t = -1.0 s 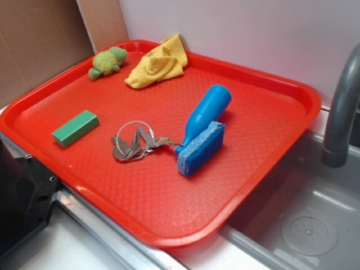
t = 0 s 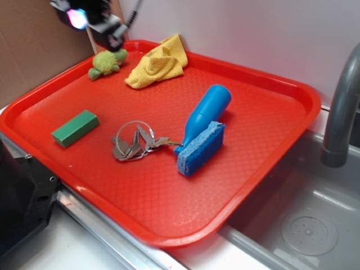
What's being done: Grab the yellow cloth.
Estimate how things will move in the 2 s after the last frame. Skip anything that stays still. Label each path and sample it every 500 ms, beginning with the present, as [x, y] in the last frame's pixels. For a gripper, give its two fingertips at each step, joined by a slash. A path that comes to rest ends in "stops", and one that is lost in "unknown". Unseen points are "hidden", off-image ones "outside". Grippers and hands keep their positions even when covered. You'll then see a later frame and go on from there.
yellow cloth: [158, 64] [158, 64] [158, 64] [144, 60] [94, 45]
robot's right gripper: [85, 34]/[114, 50] [133, 48]/[159, 63] [139, 62]/[163, 75] [131, 64]/[145, 71] [82, 17]/[92, 21]

